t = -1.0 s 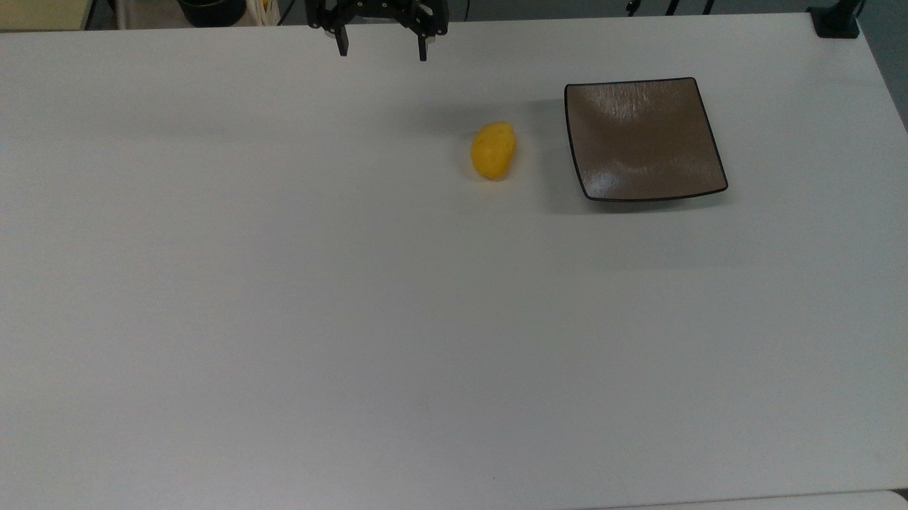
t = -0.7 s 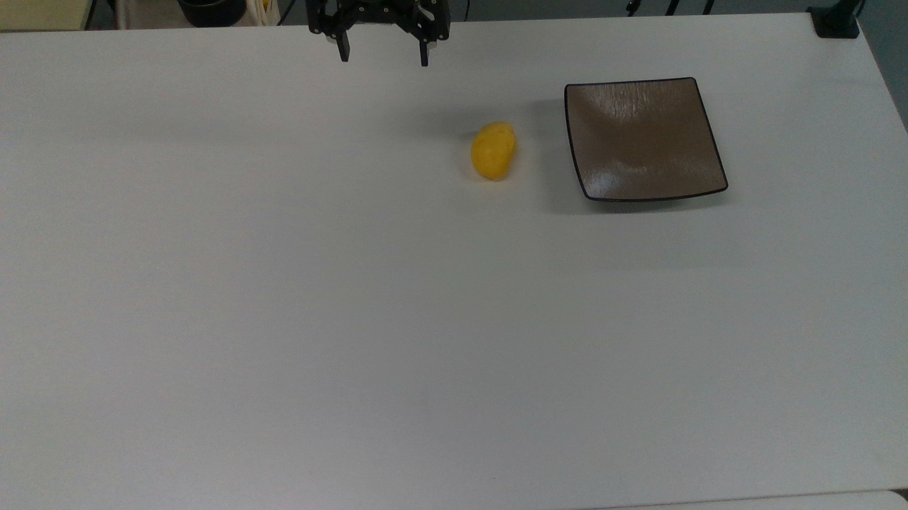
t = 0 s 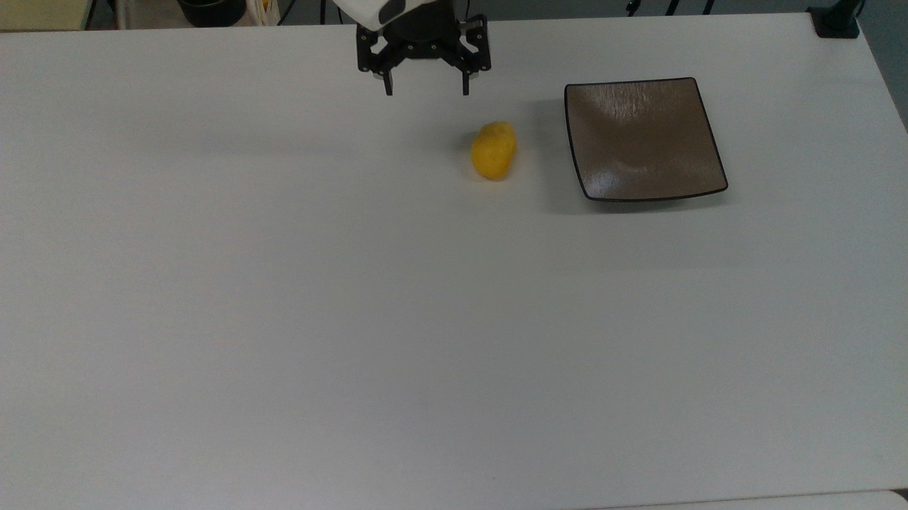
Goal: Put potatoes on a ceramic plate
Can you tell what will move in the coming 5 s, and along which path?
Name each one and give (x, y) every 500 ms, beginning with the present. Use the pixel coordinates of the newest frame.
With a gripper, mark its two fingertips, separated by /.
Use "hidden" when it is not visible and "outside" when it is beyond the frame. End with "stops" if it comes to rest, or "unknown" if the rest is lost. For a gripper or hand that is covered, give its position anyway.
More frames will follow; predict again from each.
yellow potato: (494, 150) (494, 150) (494, 150) (502, 144) (504, 142) (505, 137) (509, 135) (543, 118) (594, 119) (636, 139) (652, 153)
gripper: (392, 91)/(461, 90) (450, 121)/(515, 118) (475, 147)/(535, 143) (482, 152)/(538, 148) (481, 154)/(528, 151) (486, 154)/(524, 151) (488, 150)/(530, 148) (517, 131)/(562, 129) (575, 121)/(619, 115) (599, 132)/(649, 123) (594, 129)/(657, 119)

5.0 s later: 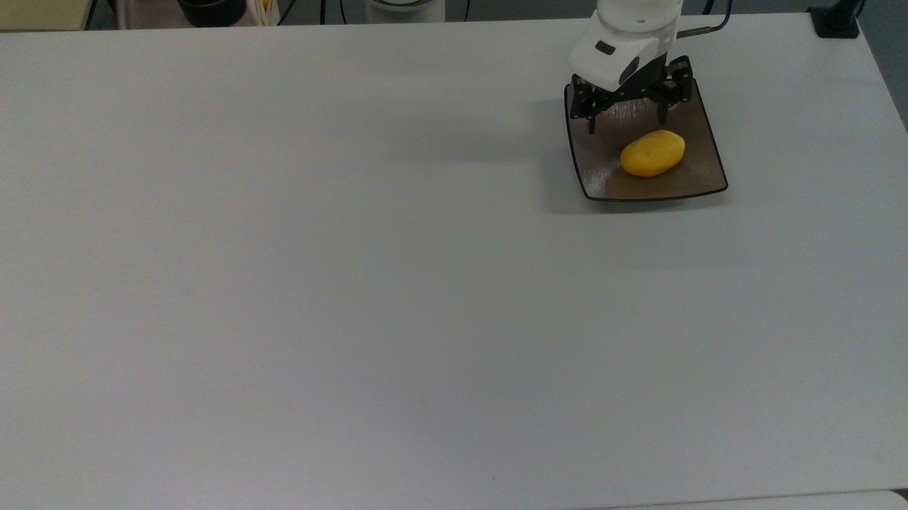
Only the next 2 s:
gripper: (594, 130)/(657, 119) (521, 84)/(585, 84) (416, 56)/(484, 66) (359, 59)/(430, 69) (349, 56)/(421, 65)

